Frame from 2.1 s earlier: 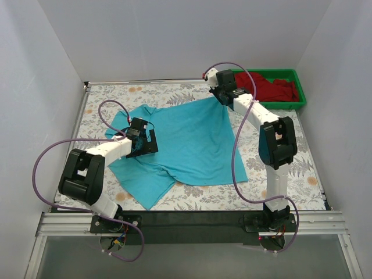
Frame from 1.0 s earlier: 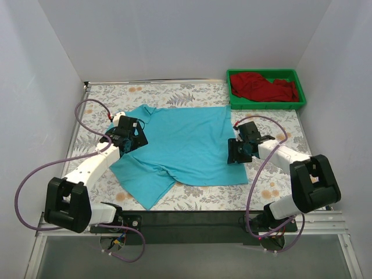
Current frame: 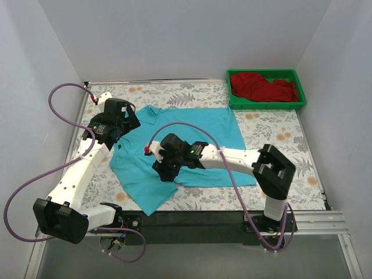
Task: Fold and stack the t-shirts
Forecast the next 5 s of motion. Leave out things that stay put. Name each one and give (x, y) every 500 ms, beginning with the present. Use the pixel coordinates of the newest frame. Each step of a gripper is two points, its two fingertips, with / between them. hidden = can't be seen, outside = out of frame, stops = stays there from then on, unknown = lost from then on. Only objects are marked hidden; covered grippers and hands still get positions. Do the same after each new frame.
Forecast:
robot's left gripper: (113, 133)/(133, 122) (111, 131)/(131, 120) (109, 131)/(130, 120) (117, 131)/(136, 122) (134, 126)/(148, 117) (145, 126)/(155, 124) (145, 124)/(154, 123) (149, 124)/(152, 124) (147, 121)/(149, 121) (132, 105)/(134, 104) (130, 94)/(132, 94)
robot's right gripper: (162, 180)/(164, 173) (152, 197)/(151, 190) (155, 214)/(152, 206) (171, 167)/(173, 159) (212, 122)/(219, 119) (215, 126)/(222, 123) (217, 127)/(225, 125) (218, 128)/(225, 126) (218, 129)/(225, 127) (220, 123)/(228, 121) (224, 107)/(231, 105)

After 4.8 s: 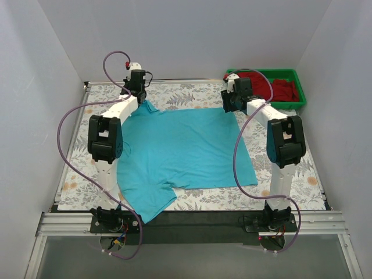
turquoise t-shirt: (180, 152) (180, 152) (178, 151) (178, 151) (178, 151) (176, 151) (175, 151) (174, 151) (174, 151) (174, 150) (175, 145)
robot's left gripper: (129, 93)/(131, 93) (123, 98)/(125, 98) (117, 100)/(119, 100) (118, 104)/(119, 104) (116, 105)/(118, 105) (112, 109)/(114, 109) (107, 108)/(108, 107) (109, 105)/(111, 105) (111, 106)/(113, 105) (111, 106)/(113, 106) (112, 96)/(114, 96)
robot's right gripper: (224, 108)/(231, 106) (222, 107)/(228, 104) (222, 109)/(228, 106) (220, 108)/(226, 105) (220, 107)/(222, 106) (219, 110)/(219, 110) (214, 117)/(214, 116) (217, 105)/(222, 102) (214, 110)/(220, 106) (218, 108)/(218, 108) (223, 97)/(224, 97)

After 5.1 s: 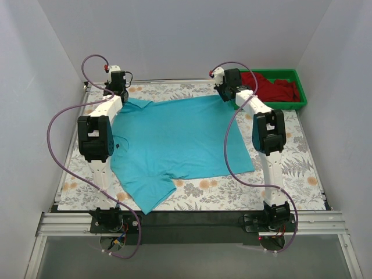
turquoise t-shirt: (175, 144) (175, 143) (176, 151) (176, 153) stops
robot's left gripper: (113, 96)/(114, 96) (112, 94)/(114, 93) (116, 114)/(117, 113) (116, 124)/(118, 123) (126, 147)/(127, 145) (125, 147)/(126, 145) (117, 146)/(127, 135) (115, 130)/(124, 122) (118, 126)/(123, 122) (115, 131)/(117, 130) (111, 137)/(123, 128)
robot's right gripper: (224, 96)/(225, 95) (229, 96)/(229, 96) (231, 111)/(231, 111) (233, 112)/(234, 111) (233, 116)/(233, 115) (232, 128)/(235, 127) (228, 122)/(238, 120) (230, 122)/(237, 121) (230, 123)/(237, 123) (230, 123)/(236, 123) (224, 124)/(231, 123)

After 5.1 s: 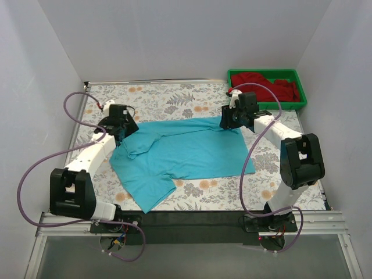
robot's left gripper: (121, 135)/(133, 128) (144, 149)/(151, 148) (144, 148)/(150, 147) (147, 145)/(149, 144) (150, 150)/(164, 148) (133, 159)/(144, 150) (140, 156)/(147, 149) (137, 158)/(144, 151) (142, 155)/(143, 153) (139, 150)/(141, 149) (139, 151)/(140, 150)
robot's right gripper: (220, 125)/(227, 124) (208, 146)/(215, 144) (210, 149)/(216, 146) (210, 150)/(217, 147) (209, 150)/(216, 147) (185, 146)/(190, 143) (169, 142)/(174, 140) (163, 141)/(168, 141) (161, 142)/(166, 142) (160, 144)/(164, 144) (158, 143)/(162, 143)

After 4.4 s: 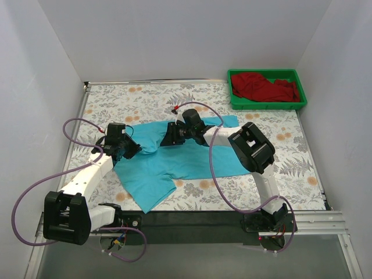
robot's left gripper: (140, 149)/(141, 148) (139, 151)/(140, 150) (139, 151)/(140, 150) (138, 151)/(140, 150) (135, 155)/(137, 153) (138, 160)/(139, 159) (139, 164)/(141, 162) (139, 164)/(141, 162) (140, 162)/(141, 160) (140, 165)/(143, 161) (113, 144)/(119, 135)
robot's right gripper: (160, 145)/(164, 144) (158, 143)/(162, 143) (157, 143)/(161, 143) (157, 143)/(157, 143) (163, 139)/(163, 139) (165, 136)/(165, 136) (165, 142)/(170, 142) (162, 146)/(166, 146) (166, 149)/(166, 148) (167, 148)/(170, 148) (193, 121)/(201, 120)

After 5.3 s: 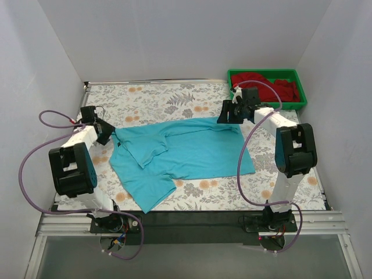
turquoise t-shirt: (177, 156) (177, 156) (173, 153) (170, 152) (171, 154) (173, 157) stops
robot's left gripper: (109, 139)/(114, 131) (114, 134)/(117, 129) (109, 131)/(110, 129) (107, 127)/(119, 116) (136, 151)/(147, 145) (134, 167)/(141, 163) (134, 152)/(148, 145) (160, 136)/(171, 138) (161, 140)/(164, 141) (157, 142)/(159, 143) (156, 143)/(161, 144)
robot's right gripper: (217, 122)/(226, 122) (226, 124)/(234, 125) (230, 124)/(238, 125) (230, 122)/(238, 123) (216, 150)/(224, 149) (223, 167)/(231, 166) (229, 151)/(236, 149) (234, 136)/(240, 135) stops

